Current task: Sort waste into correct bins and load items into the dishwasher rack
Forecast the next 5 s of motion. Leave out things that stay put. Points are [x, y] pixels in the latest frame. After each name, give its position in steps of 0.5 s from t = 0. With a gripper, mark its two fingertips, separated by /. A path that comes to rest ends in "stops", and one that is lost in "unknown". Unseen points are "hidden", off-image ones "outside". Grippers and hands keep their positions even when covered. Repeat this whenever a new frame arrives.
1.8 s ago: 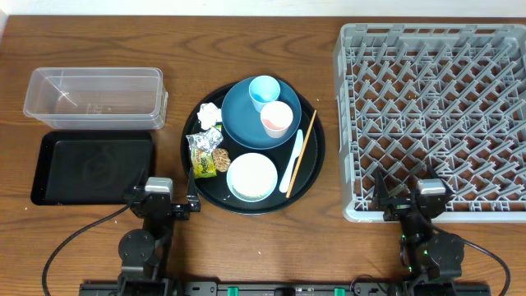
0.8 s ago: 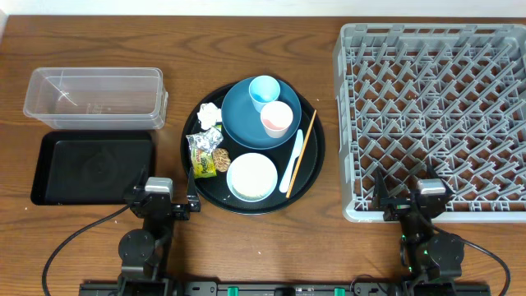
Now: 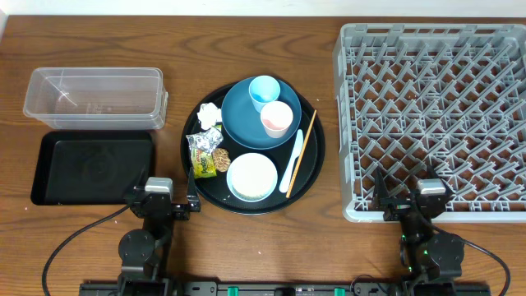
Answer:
robot's left gripper: [144, 166]/[188, 165] [144, 166]/[188, 165] [144, 166]/[188, 165] [144, 166]/[188, 165] [144, 166]/[188, 165] [144, 166]/[188, 165] [144, 166]/[188, 165] [165, 163]/[205, 168] [146, 152]/[192, 159] [144, 135]/[192, 134] [158, 144]/[202, 140]

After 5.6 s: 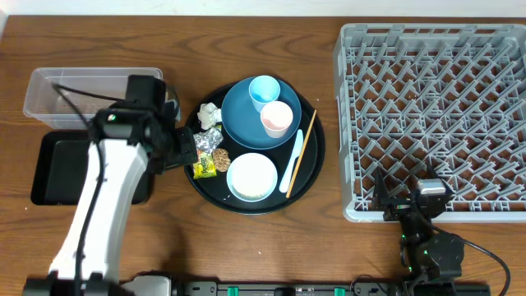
yellow foil wrapper: [204, 150] [204, 150] [204, 150] [204, 151] [206, 151] [205, 149] [195, 138] [169, 103] hidden hidden [89, 107]
robot's left gripper: [175, 156]/[194, 151] [182, 155]/[200, 150] [184, 152]/[201, 147] [188, 153]/[205, 149] [193, 154]/[209, 151] [200, 153]/[201, 153] [187, 124]/[188, 124] [153, 96]/[154, 96] [108, 93]/[109, 93] [76, 96]/[77, 96] [64, 108]/[85, 89]

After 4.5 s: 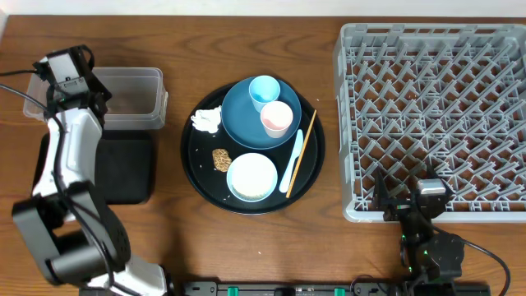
crumpled white tissue: [206, 119] [206, 119] [206, 119] [206, 119] [206, 119] [206, 119] [206, 119] [208, 119] [209, 119] [206, 119] [180, 82]
robot's left gripper: [76, 97]/[77, 97] [62, 109]/[86, 87] [71, 85]/[104, 61] [155, 114]/[195, 101] [175, 124]/[212, 112] [184, 126]/[217, 115] [189, 128]/[216, 119] [194, 126]/[213, 120] [197, 126]/[210, 121] [202, 127]/[203, 127] [172, 89]/[173, 88]

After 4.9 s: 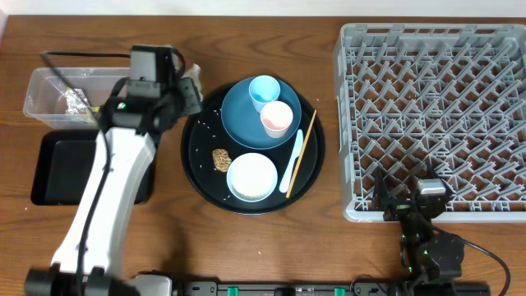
yellow foil wrapper: [85, 105] hidden hidden hidden [85, 108] hidden [86, 115] stops
crumpled white tissue: [190, 82] [138, 79] [108, 77] [106, 81] [100, 88] hidden hidden hidden hidden hidden hidden
clear plastic bin: [95, 98] [95, 98] [95, 98] [95, 98] [96, 100] [96, 105] [97, 105] [97, 105] [96, 107] [95, 109] [96, 111]
robot's left gripper: [183, 91]/[184, 91] [116, 98]/[117, 97] [109, 87]/[110, 86] [103, 97]/[104, 97] [105, 109]/[106, 109] [106, 115]/[106, 114] [98, 108]/[99, 108] [95, 113]/[95, 112] [92, 122]/[93, 121] [93, 125]/[94, 125] [89, 122]/[90, 122]

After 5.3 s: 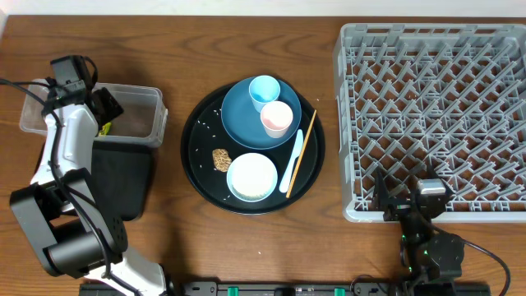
robot's left gripper: [73, 130]/[103, 109] [59, 93]/[92, 69] [140, 153]/[182, 137] [175, 168]/[211, 157] [192, 159]/[229, 148] [200, 156]/[229, 146] [202, 161]/[230, 151] [205, 166]/[230, 157] [208, 165]/[227, 158] [211, 163]/[224, 159] [209, 153]/[222, 150]

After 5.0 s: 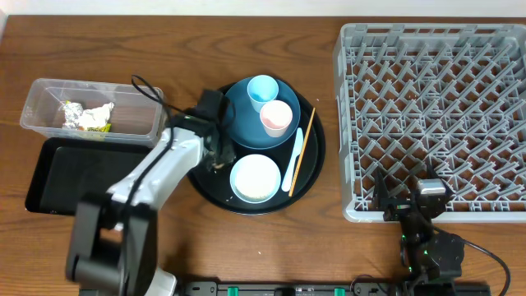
brown food scrap: [216, 157] hidden hidden [73, 191] [77, 190] [77, 188] hidden [77, 188] stops
robot's left gripper: [209, 153]/[222, 150] [132, 148]/[143, 139] [66, 184]/[72, 172] [68, 200]/[74, 188] [62, 203]/[73, 177] [72, 190]/[83, 160] [127, 181]/[149, 155] [189, 179]/[219, 167] [215, 184]/[244, 178] [224, 186]/[249, 180] [228, 182]/[242, 179]

